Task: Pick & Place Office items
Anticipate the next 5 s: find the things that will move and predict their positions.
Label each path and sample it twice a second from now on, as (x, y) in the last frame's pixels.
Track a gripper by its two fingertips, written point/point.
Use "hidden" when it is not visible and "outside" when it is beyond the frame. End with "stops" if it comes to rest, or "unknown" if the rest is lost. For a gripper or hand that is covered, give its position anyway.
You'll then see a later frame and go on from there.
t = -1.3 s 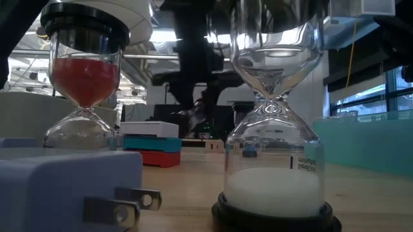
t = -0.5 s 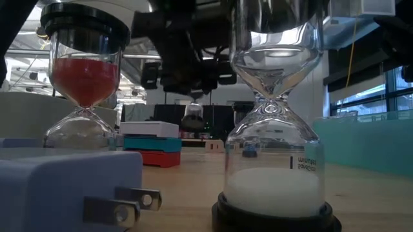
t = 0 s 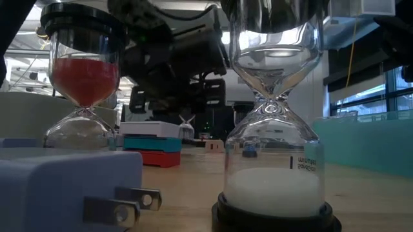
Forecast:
robot's left gripper: (184, 113)/(199, 112) (182, 115)/(199, 114) (180, 114)/(202, 112) (175, 115)/(209, 112) (164, 141)/(201, 134) (156, 112)/(195, 104) (161, 103)/(200, 97) (167, 105)/(205, 104) (167, 105)/(202, 105) (167, 117)/(201, 119) (166, 123)/(199, 126)

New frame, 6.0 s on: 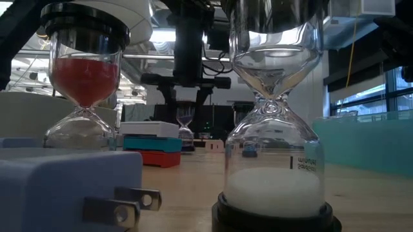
purple sand hourglass: (185, 126) hidden hidden (46, 61) (40, 84) (34, 110) (32, 117) stops
robot's left gripper: (175, 121)/(193, 122) (151, 74)/(169, 75) (118, 53)/(138, 54) (46, 55)/(72, 59) (25, 83)/(54, 88) (22, 103)/(52, 106) (17, 107)/(52, 111) (28, 75)/(75, 81) (64, 65)/(112, 72) (136, 71)/(175, 74) (192, 91)/(227, 85)

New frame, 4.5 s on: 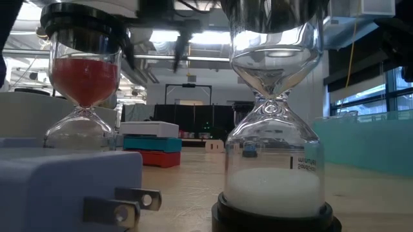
blue sand hourglass: (245, 129) (245, 129) (245, 129) (245, 129) (245, 129) (245, 129) (241, 128) (217, 108) (162, 67) hidden (57, 57)
robot's left gripper: (136, 71)/(175, 74) (192, 91)/(227, 85) (230, 89)/(258, 84) (235, 100)/(262, 96) (232, 119)/(261, 115) (229, 124)/(257, 121) (235, 124)/(252, 122) (215, 103)/(231, 101) (159, 64)/(175, 65) (115, 44)/(134, 43) (63, 51)/(86, 51)

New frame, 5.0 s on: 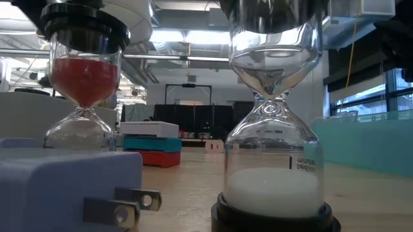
blue sand hourglass: (57, 57) (24, 66) (1, 84) (0, 101) (0, 112) (0, 118) stops
robot's left gripper: (60, 52)/(84, 52) (23, 61)/(50, 63) outside/(22, 77) outside/(19, 99) outside/(15, 102) outside/(25, 85) outside/(58, 60) (71, 54)/(130, 51) (100, 77)/(174, 75) (24, 48)/(143, 57) (20, 60)/(153, 63)

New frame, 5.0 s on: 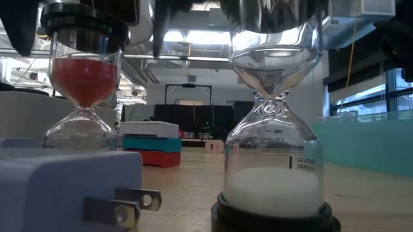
red sand hourglass: (84, 104) (84, 104) (84, 102) (90, 73) (93, 51) (89, 51) (56, 62) (38, 84) (27, 100) (19, 110) (18, 118)
robot's left gripper: (20, 56)/(151, 60) outside/(148, 80) (42, 84)/(125, 84) (66, 62)/(120, 64) (83, 37)/(117, 42) (80, 38)/(109, 42) (33, 47)/(66, 54) (18, 79)/(56, 84) (5, 91)/(46, 96) outside/(41, 95) outside/(54, 93)

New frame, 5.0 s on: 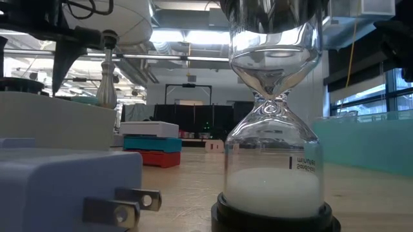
robot's left gripper: outside/(54, 93) (4, 78)/(71, 84) (42, 70)/(101, 71) (95, 70)/(145, 58) (137, 64)/(177, 40) (168, 55)/(200, 25) (177, 48)/(205, 18) (183, 35)/outside (178, 10)/outside (149, 18)/outside (98, 20)/outside

